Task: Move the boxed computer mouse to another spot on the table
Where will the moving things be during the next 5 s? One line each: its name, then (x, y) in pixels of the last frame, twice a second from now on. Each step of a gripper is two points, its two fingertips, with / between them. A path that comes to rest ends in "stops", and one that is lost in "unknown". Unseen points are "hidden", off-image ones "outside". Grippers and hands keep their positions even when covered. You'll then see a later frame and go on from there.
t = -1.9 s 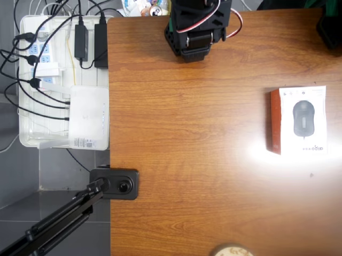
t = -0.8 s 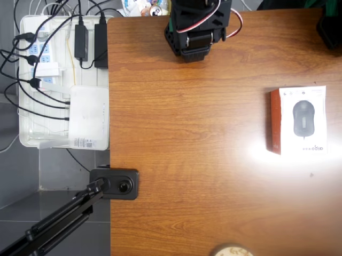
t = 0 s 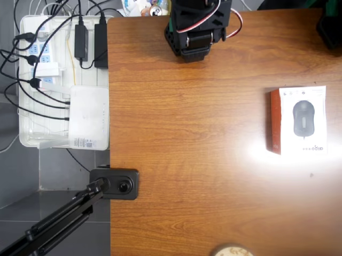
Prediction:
white and orange mouse box: (299, 121) (299, 121) (299, 121) (299, 121) (299, 121) (299, 121) (299, 121) (299, 121) (265, 124) (209, 129) (152, 134)
black robot gripper: outside outside outside outside outside (270, 106)/(315, 113) (276, 111)/(318, 116) (274, 114)/(316, 118) (247, 121)/(275, 117) (207, 134)/(213, 115) (168, 147)/(150, 114)

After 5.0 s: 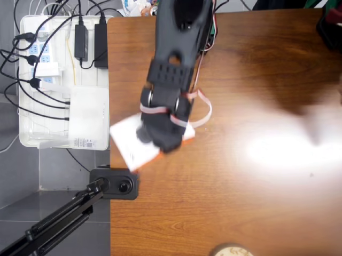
white and orange mouse box: (152, 134) (158, 116) (162, 107) (162, 110) stops
black robot gripper: (168, 147)/(150, 114) (170, 130)/(153, 99) (172, 123)/(155, 92) (174, 128)/(156, 95) (158, 176)/(151, 149) (142, 223)/(146, 203) outside outside outside outside outside

